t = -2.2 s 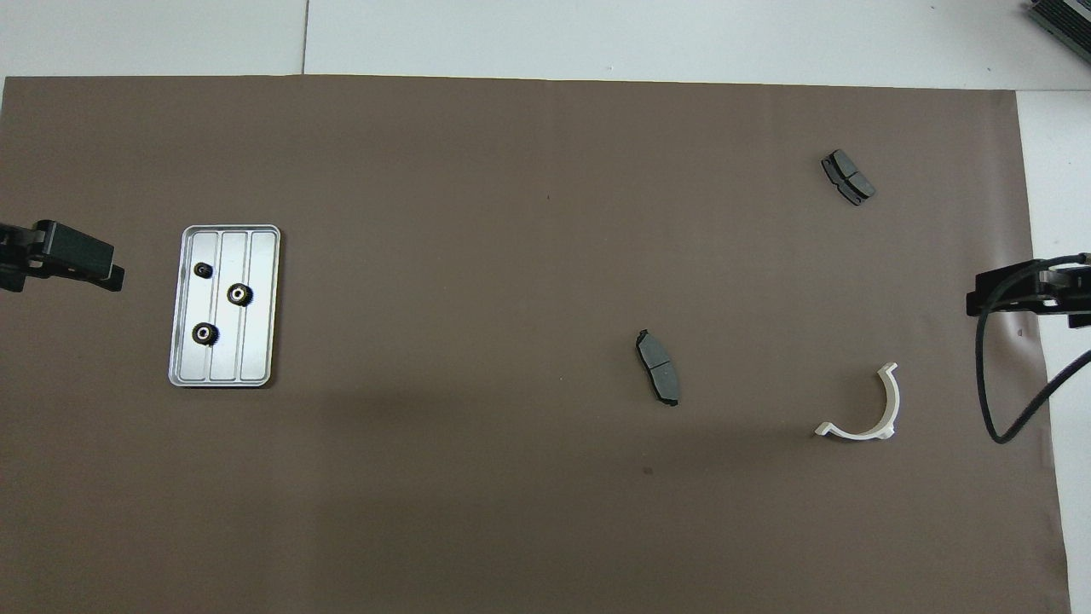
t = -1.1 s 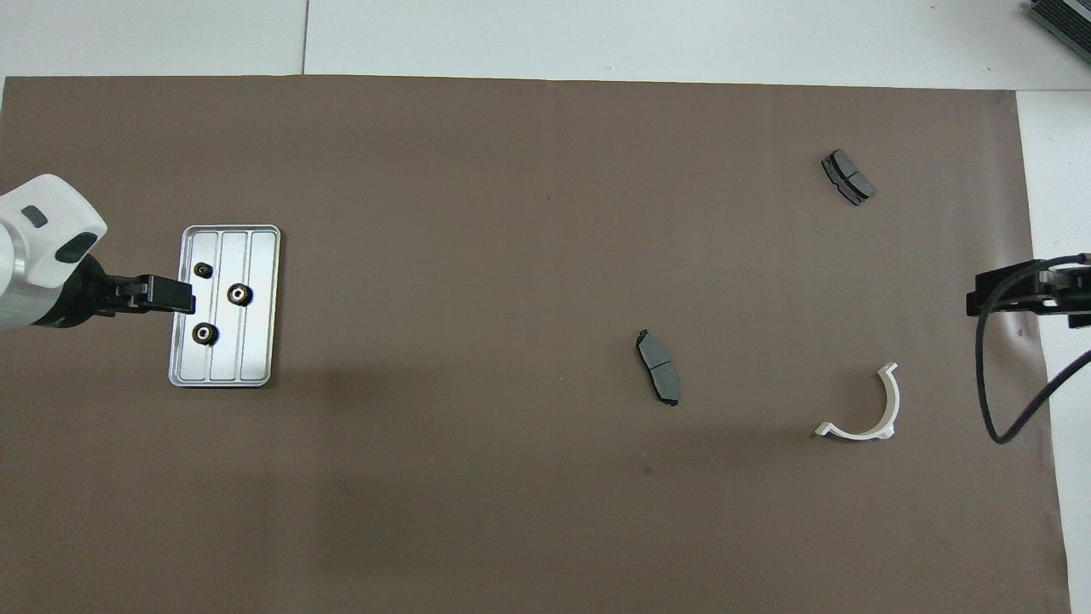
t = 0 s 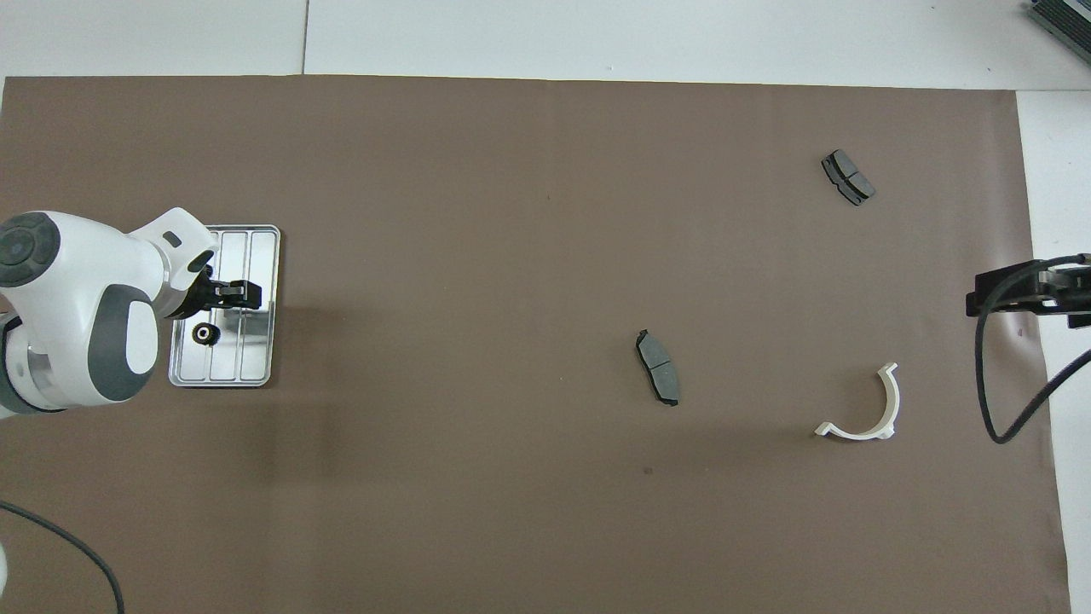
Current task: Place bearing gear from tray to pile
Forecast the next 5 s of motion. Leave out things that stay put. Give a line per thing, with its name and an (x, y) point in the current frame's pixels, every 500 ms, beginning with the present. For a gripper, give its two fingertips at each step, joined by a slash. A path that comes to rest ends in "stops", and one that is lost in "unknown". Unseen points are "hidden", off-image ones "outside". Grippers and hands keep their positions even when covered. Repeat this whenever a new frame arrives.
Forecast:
black bearing gear with silver hub: (240, 293) (240, 293) (240, 293) (237, 287) hidden hidden (540, 341) (540, 341) (540, 341) hidden hidden
robot's left gripper: (250, 299)/(204, 301) (252, 296)/(214, 297) (247, 294)/(224, 295) (247, 273)/(224, 274) (404, 278)/(381, 284) (535, 329)/(513, 335) (560, 323)/(517, 335) (425, 241)/(363, 267) (225, 240)/(163, 257) (199, 261)/(151, 271) (207, 257)/(167, 265)
robot's right gripper: (1071, 315)/(976, 304) (1071, 315)/(976, 304) (1071, 315)/(975, 304) (1071, 315)/(975, 304) (1077, 316)/(980, 305) (1016, 289)/(927, 282) (911, 278)/(834, 277) (777, 271)/(708, 267) (628, 314)/(563, 306) (572, 337)/(512, 334) (571, 341)/(513, 341)

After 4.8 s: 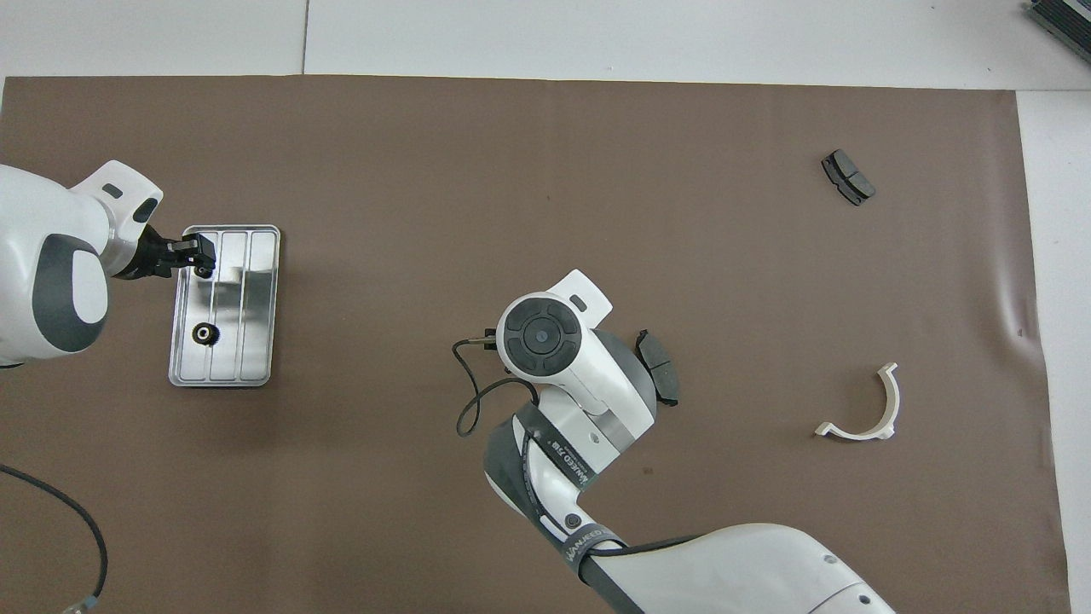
small black bearing gear: (203, 269) (203, 269) (203, 269) (203, 269) (203, 269) hidden hidden hidden hidden (563, 365) (563, 365)
robot's left gripper: (205, 259)/(163, 267) (210, 257)/(174, 264) (210, 259)/(180, 264) (211, 264)/(186, 269) (206, 265)/(191, 268) (219, 243)/(203, 246) (405, 259)/(390, 264) (541, 344)/(526, 348) (576, 353)/(548, 358) (460, 256)/(410, 277) (262, 255)/(212, 269)
robot's right gripper: (570, 340)/(512, 339) (569, 342)/(517, 342) (551, 339)/(530, 339) (578, 315)/(555, 313) (729, 258)/(705, 256) (844, 263)/(821, 262) (845, 266)/(823, 265) (864, 259)/(814, 257) (854, 243)/(791, 241) (793, 262)/(727, 260) (655, 319)/(588, 315)

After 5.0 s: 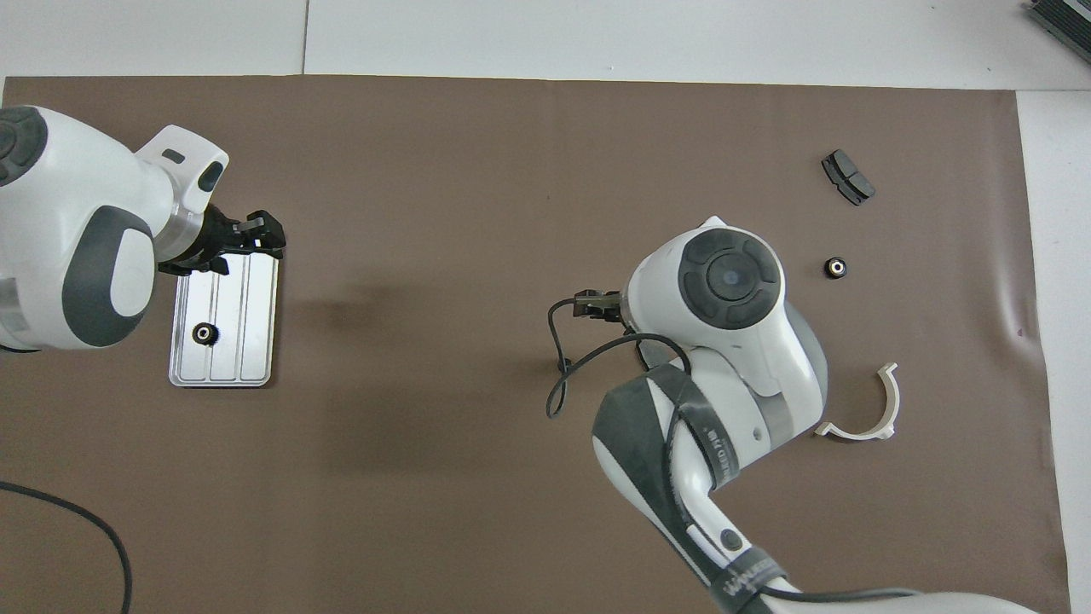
small black bearing gear: (563, 365) hidden hidden hidden hidden hidden hidden hidden (760, 210) stops
black bearing gear with silver hub: (205, 333) (205, 333) (205, 333) (205, 333) (205, 333) (205, 333) (205, 333) hidden hidden hidden (534, 331)
robot's left gripper: (269, 251)/(220, 266) (216, 315)/(168, 324) (221, 329)/(178, 338) (222, 330)/(180, 339) (223, 325)/(183, 333) (219, 326)/(188, 332) (214, 325)/(192, 330) (276, 280)/(254, 287) (450, 313)/(428, 319) (542, 324)/(519, 329) (552, 290)/(496, 304)
robot's right gripper: (662, 314)/(595, 310) (600, 349)/(538, 347) (588, 358)/(532, 357) (588, 367)/(545, 366) (586, 372)/(550, 371) (573, 369)/(560, 369) (638, 298)/(624, 296) (775, 229)/(762, 227) (771, 211)/(758, 209) (767, 219)/(749, 216) (798, 211)/(739, 201)

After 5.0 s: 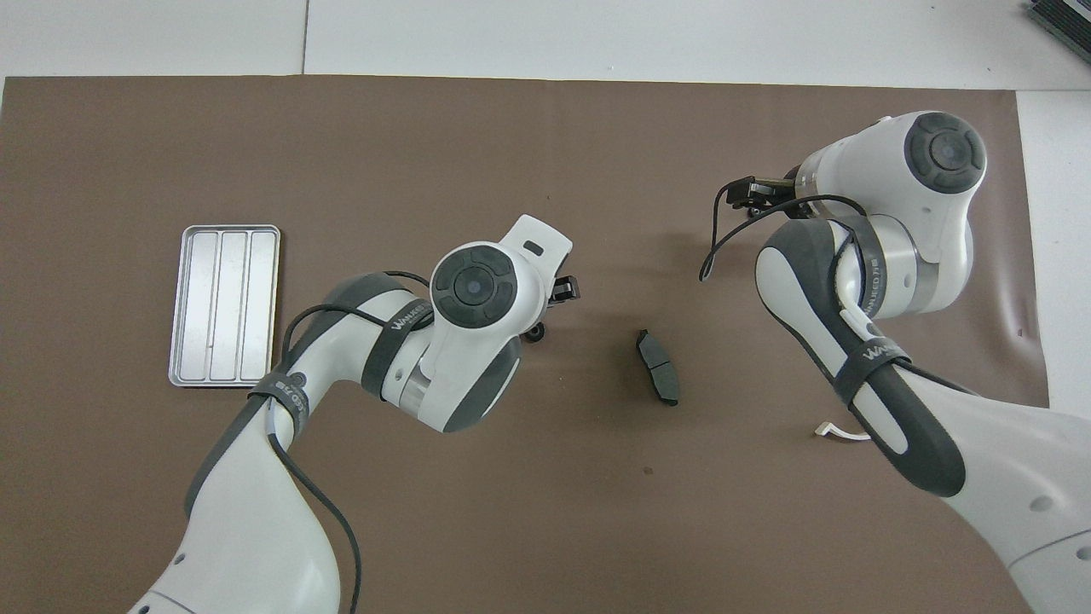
black bearing gear with silver hub: (534, 331) (534, 331) (534, 331) hidden hidden hidden hidden hidden hidden hidden (796, 326)
robot's left gripper: (556, 296)/(503, 309) (351, 230)/(280, 248) (150, 268)/(68, 276) (131, 287)/(38, 287) (150, 287)/(61, 287) (136, 279)/(43, 280) (118, 272)/(23, 275) stops
robot's right gripper: (796, 211)/(739, 201) (747, 237)/(681, 229) (615, 290)/(550, 283) (563, 319)/(504, 315) (565, 334)/(507, 332) (562, 334)/(513, 332) (546, 332)/(524, 332) (553, 325)/(531, 324) (709, 279)/(684, 276) (802, 300)/(779, 300) (814, 319)/(792, 320)

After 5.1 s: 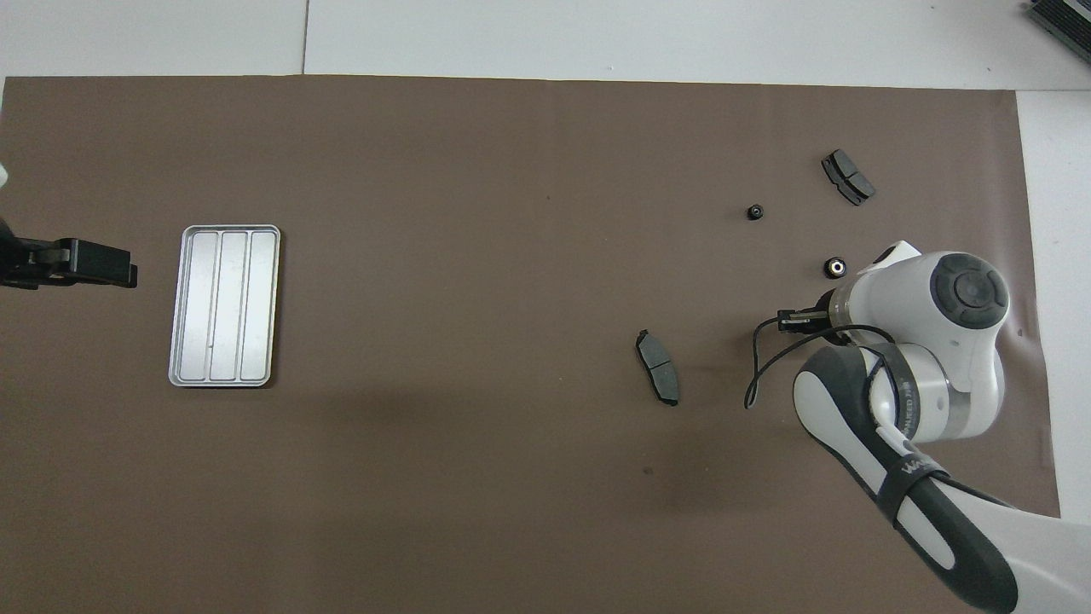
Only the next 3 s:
robot's right gripper: (811, 323)/(789, 323) (810, 330)/(778, 330) (843, 288)/(781, 288) (931, 271)/(855, 269) (1030, 277)/(939, 271) (1045, 294)/(952, 287) (1048, 293)/(954, 287)

